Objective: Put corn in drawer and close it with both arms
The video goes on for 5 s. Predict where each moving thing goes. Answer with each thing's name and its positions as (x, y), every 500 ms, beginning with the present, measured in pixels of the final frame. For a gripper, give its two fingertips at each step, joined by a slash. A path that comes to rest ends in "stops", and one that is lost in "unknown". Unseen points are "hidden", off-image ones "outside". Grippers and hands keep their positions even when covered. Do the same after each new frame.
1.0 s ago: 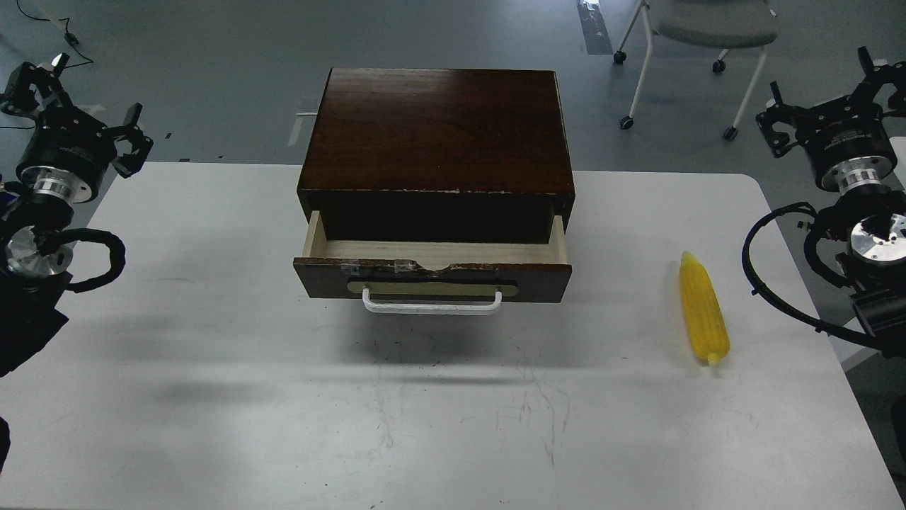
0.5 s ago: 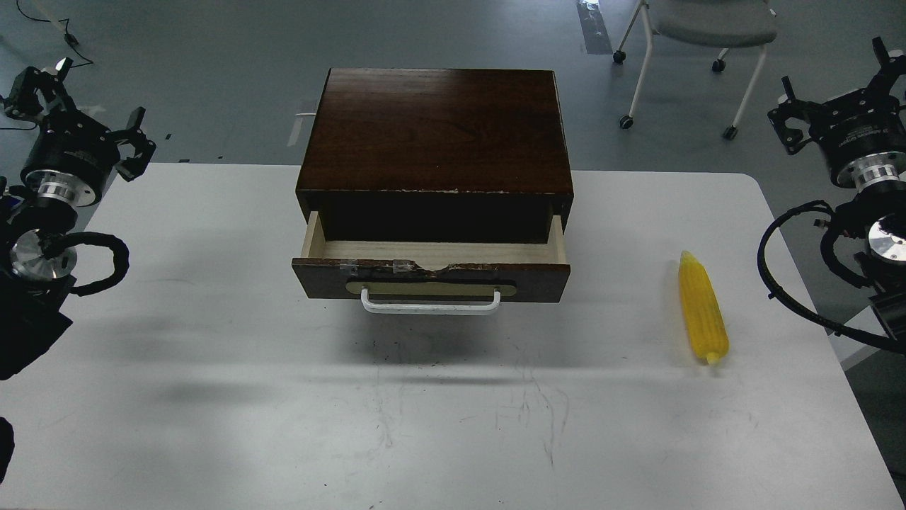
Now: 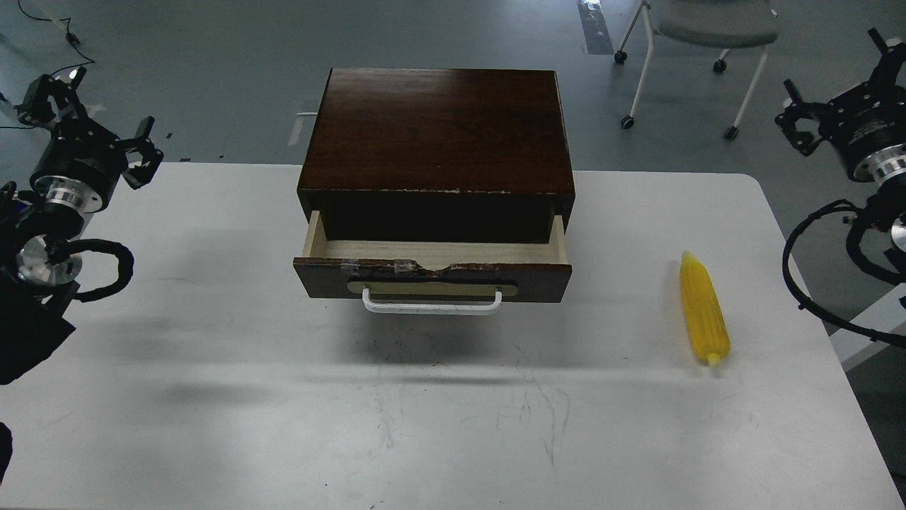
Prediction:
yellow corn cob: (704, 309) (704, 309) (704, 309) (705, 301) (708, 280) (629, 115) (482, 145) (417, 219) (428, 232) (405, 223) (386, 209)
robot's left gripper: (89, 71)/(152, 116) (90, 69)/(154, 113) (76, 62)/(142, 107) (59, 59)/(127, 104) (61, 62)/(128, 108) (51, 54)/(119, 101) (36, 58)/(106, 105) (50, 86)/(116, 130) (46, 92)/(112, 137) (38, 89)/(105, 134) (51, 26)/(87, 60)
robot's right gripper: (887, 27)/(808, 78) (812, 53)/(824, 109) (703, 234)/(754, 250) (683, 288)/(704, 290) (703, 257)/(703, 257) (657, 45)/(657, 45) (429, 152)/(429, 152) (411, 226)/(411, 224) (418, 258)/(420, 212) (377, 189)/(402, 121) outside

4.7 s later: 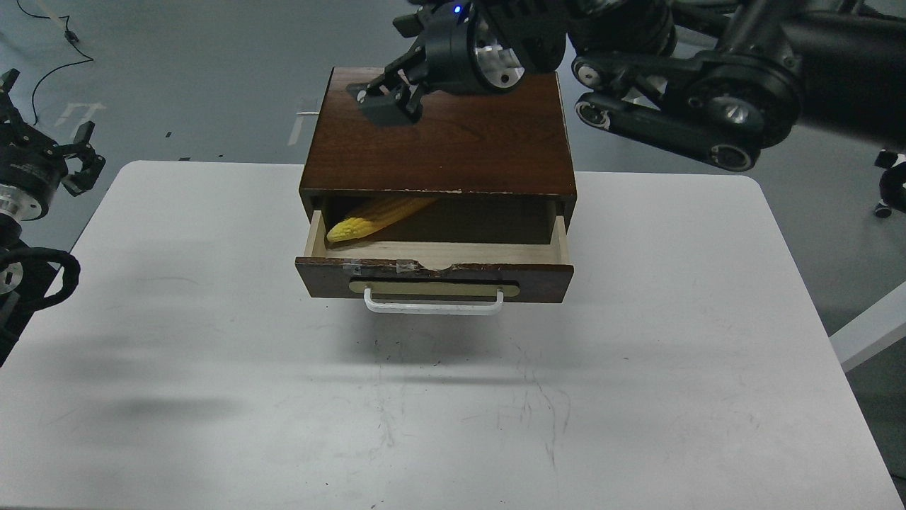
wooden drawer with white handle: (433, 255) (433, 255) (433, 255) (433, 255) (433, 255) (433, 255) (433, 253) (432, 234) (433, 218) (435, 204) (435, 204)
robot's left gripper: (17, 69)/(88, 116) outside/(112, 26) (400, 69)/(400, 69) (514, 320)/(514, 320) (481, 367)/(481, 367) (454, 328)/(454, 328) (438, 315)/(438, 315) (413, 283)/(413, 283) (413, 260)/(413, 260) (412, 248)/(412, 248) (437, 240)/(431, 225)
robot's right gripper: (360, 82)/(407, 23) outside outside (890, 25)/(809, 70) (887, 52)/(805, 88) (888, 54)/(806, 90) stops

